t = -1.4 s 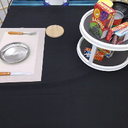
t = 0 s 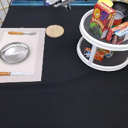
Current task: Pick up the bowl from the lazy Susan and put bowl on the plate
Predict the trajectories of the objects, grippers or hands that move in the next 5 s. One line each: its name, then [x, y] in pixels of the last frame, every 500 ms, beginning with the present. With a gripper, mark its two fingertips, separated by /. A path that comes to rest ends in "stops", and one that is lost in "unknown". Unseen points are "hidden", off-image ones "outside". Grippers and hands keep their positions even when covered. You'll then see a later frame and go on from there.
black bowl: [120, 11] [120, 11] [120, 11] [119, 11] [118, 10] [116, 10] [111, 10] [109, 10] stops
red raisins box: [102, 21] [102, 21] [102, 21] [103, 21] [105, 22] [107, 23] [114, 24] [116, 25] [116, 25] stops
green parmesan cheese can: [103, 12] [103, 12] [103, 12] [103, 13] [102, 14] [102, 15] [103, 17] [104, 18] stops
red and green can: [116, 20] [116, 20] [116, 20] [116, 20] [118, 20] [119, 21] hidden hidden hidden hidden hidden
orange butter box: [118, 31] [118, 31] [118, 31] [119, 31] [120, 31] [122, 32] [125, 32] [126, 33] stops
blue and brown box: [122, 36] [122, 36] [122, 36] [123, 36] [124, 36] [125, 36] hidden hidden hidden hidden hidden
orange butter box: [94, 54] [94, 54] [94, 54] [95, 55] [97, 55] [98, 56] [104, 58] [106, 58] [106, 58] [106, 58] [107, 58]
gripper: [70, 9]/[85, 1] [75, 14]/[89, 4] [79, 20]/[90, 8] [79, 25]/[90, 13] [79, 30]/[89, 20] [79, 29]/[90, 23] [81, 33]/[91, 27] [80, 31]/[91, 24] [76, 25]/[87, 15] [76, 26]/[86, 16] [80, 29]/[91, 19]

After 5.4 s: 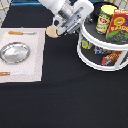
black bowl: [105, 11] [100, 13] [98, 15] [97, 15] [97, 15] [97, 15] [97, 15] [97, 15] [97, 14] [97, 14] [97, 13]
red raisins box: [121, 26] [124, 26] [125, 27] [126, 27] [126, 27] [126, 27] [126, 27] [126, 27] [126, 28] [126, 29] [127, 30]
green parmesan cheese can: [106, 20] [111, 22] [114, 23] [115, 23] [115, 23] [115, 23] [115, 23] [115, 23] [115, 23] [116, 23] [117, 23]
orange butter box: [111, 58] [118, 57] [121, 56] [121, 56] [121, 56] [121, 56] [121, 56] [121, 56] [122, 56] [122, 56] [123, 55]
blue and yellow pineapple can: [87, 43] [89, 47] [90, 49] [90, 49] [90, 49] [90, 49] [90, 49] [90, 49] [90, 50] [91, 50] [92, 51]
gripper: [78, 32]/[90, 23] [79, 38]/[91, 29] [80, 39]/[93, 31] [75, 32]/[87, 21] [74, 19]/[87, 4] [77, 14]/outside [78, 17]/[92, 5] [77, 18]/[92, 9] [77, 17]/[92, 11] [80, 17]/[88, 14] [84, 12]/[85, 12]

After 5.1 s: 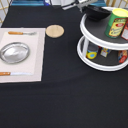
black bowl: [97, 13] [94, 5] [82, 8] [68, 14] [55, 20] [37, 28] [25, 33] [16, 39] [12, 43] [12, 45] [13, 46]
gripper: [84, 11]/[84, 10] [80, 1]/[80, 1] [72, 5]/[73, 5] [61, 11]/[62, 11] [44, 15]/[44, 15] [29, 22]/[30, 22] [18, 27]/[19, 27] [12, 31]/[12, 31] [11, 35]/[11, 36] [11, 37]/[11, 37] [13, 38]/[13, 38]

